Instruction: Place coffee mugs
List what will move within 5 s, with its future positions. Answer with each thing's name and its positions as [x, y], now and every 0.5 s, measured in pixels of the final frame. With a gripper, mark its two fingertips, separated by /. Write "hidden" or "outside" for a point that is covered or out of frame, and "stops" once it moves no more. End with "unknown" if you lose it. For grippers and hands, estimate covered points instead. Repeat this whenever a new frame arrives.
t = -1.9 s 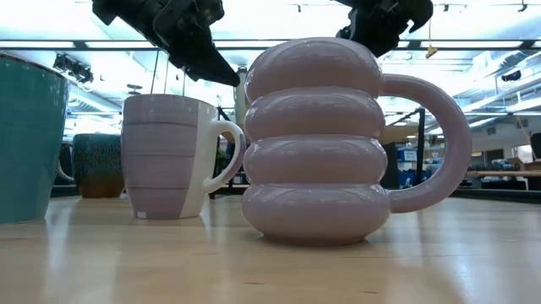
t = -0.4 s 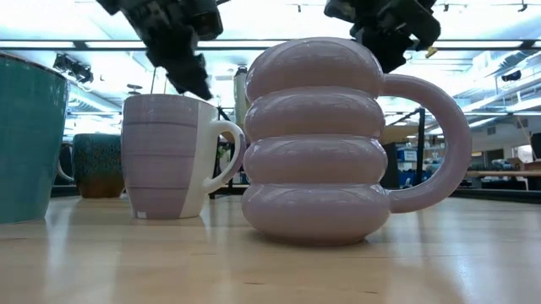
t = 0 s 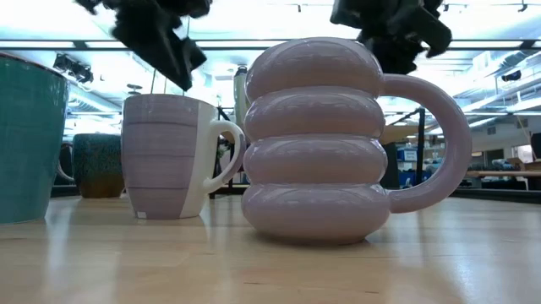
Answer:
purple and white mug: [176, 156] [176, 156] [176, 156] [176, 156] [180, 156] [185, 156] [190, 156] [203, 146] [207, 148] [202, 162] [205, 165]
robot's left gripper: [186, 88]/[174, 79] [160, 66]/[134, 63] [146, 92]/[124, 91] [145, 85]/[123, 89] [145, 110]/[123, 114] [155, 141]/[134, 143] [147, 142]/[146, 142] [183, 115]/[182, 115] [198, 130]/[197, 130] [202, 146]/[200, 145] [198, 149]/[190, 147]
robot's right gripper: [351, 107]/[341, 108] [342, 103]/[336, 105] [348, 99]/[342, 101] [347, 92]/[342, 95] [343, 88]/[338, 92] [344, 86]/[338, 91] [344, 85]/[338, 90] [344, 83]/[339, 88] [337, 77]/[333, 84] stops

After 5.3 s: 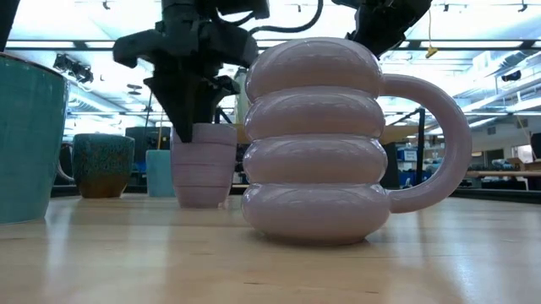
purple and white mug: [204, 165] [204, 165] [202, 165] [204, 164] [232, 130] [274, 74] [312, 56] [336, 82] [353, 105] [361, 117] [331, 128]
robot's left gripper: [202, 144]/[188, 143] [195, 132]/[172, 132] [182, 146]/[157, 148] [181, 151]/[165, 153] [194, 126]/[193, 126] [250, 63]/[249, 63] [291, 41]/[291, 41] [316, 78]/[316, 78] [345, 98]/[344, 98] [358, 120]/[358, 120] [349, 131]/[349, 132]
robot's right gripper: [337, 76]/[332, 83] [337, 76]/[333, 83] [332, 71]/[329, 78] [331, 69]/[328, 77] [332, 70]/[328, 77] [356, 56]/[354, 61] [374, 57]/[374, 62] [389, 64]/[389, 71] [402, 74]/[401, 80] [427, 49]/[420, 63] [425, 45]/[419, 59]

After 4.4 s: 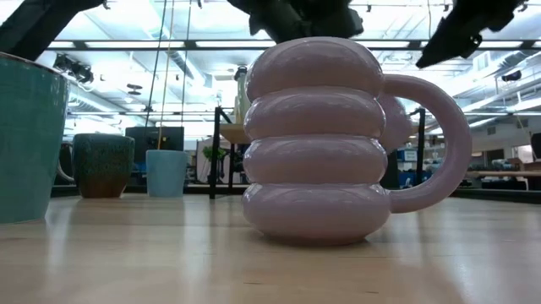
purple and white mug: [367, 115] [337, 126] [306, 137] [282, 145] hidden hidden hidden hidden hidden hidden hidden
robot's left gripper: [358, 111]/[358, 111] [351, 131]/[350, 131] [338, 137]/[338, 138] [313, 148]/[312, 148] [296, 153]/[296, 153] [294, 154]/[292, 154] [308, 151]/[299, 152] [305, 111]/[295, 113] [267, 103]/[260, 102] [253, 67]/[248, 64] [236, 68]/[232, 65]
robot's right gripper: [424, 55]/[418, 67] [425, 46]/[419, 60] [424, 45]/[418, 59] [422, 40]/[415, 55] [416, 33]/[410, 48] [413, 34]/[408, 49] [413, 34]/[408, 49] [405, 34]/[400, 47] [386, 42]/[383, 52] [351, 50]/[349, 59] [321, 71]/[319, 77]

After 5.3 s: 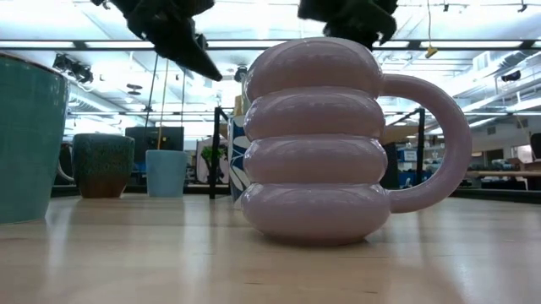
robot's left gripper: [221, 78]/[218, 76] [204, 86]/[202, 83] [206, 82]/[204, 79] [206, 82]/[204, 79] [206, 82]/[204, 79] [206, 83]/[205, 80] [206, 82]/[205, 79] [212, 76]/[211, 73] [213, 75]/[212, 73] stops
robot's right gripper: [318, 95]/[313, 98] [324, 147]/[317, 145] [328, 170]/[323, 167] [329, 169]/[326, 168] [334, 156]/[332, 155] [349, 116]/[347, 117] [346, 76]/[343, 77] [343, 84]/[341, 84] [345, 98]/[344, 99] [345, 101]/[344, 101] [342, 100]/[340, 102]

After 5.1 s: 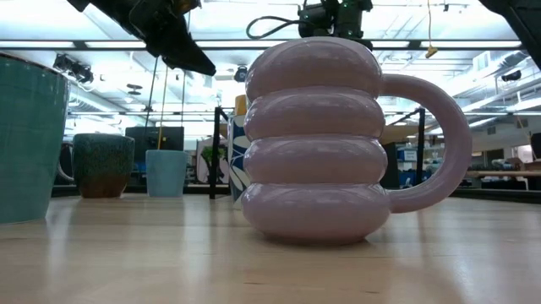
robot's left gripper: [215, 72]/[214, 69] [215, 73]/[214, 70] [215, 73]/[214, 70] [213, 75]/[212, 71] [209, 81]/[208, 78] [215, 78]/[214, 78] [218, 80]/[218, 81] [229, 72]/[229, 72] [227, 78]/[228, 78] stops
robot's right gripper: [341, 100]/[339, 102] [343, 101]/[339, 103] [336, 80]/[333, 83] [343, 63]/[341, 67] [348, 64]/[350, 67] [361, 80]/[364, 82] [361, 108]/[365, 109] [349, 110]/[358, 112] [333, 118]/[343, 122] [322, 117]/[330, 121] [315, 112]/[322, 116]

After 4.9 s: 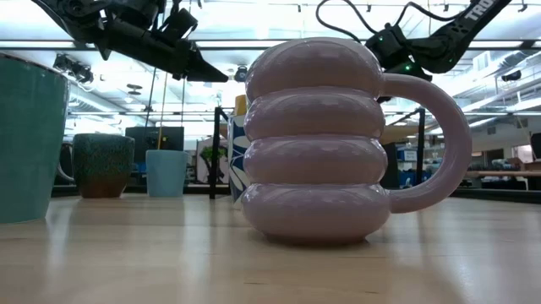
robot's right gripper: [316, 115]/[324, 120] [311, 120]/[317, 123] [314, 122]/[321, 124] [313, 111]/[320, 114] [315, 109]/[319, 113] [313, 104]/[317, 108] [313, 104]/[320, 107] [308, 114]/[317, 118] [306, 115]/[316, 118] [300, 125]/[310, 128] [292, 121]/[302, 125]

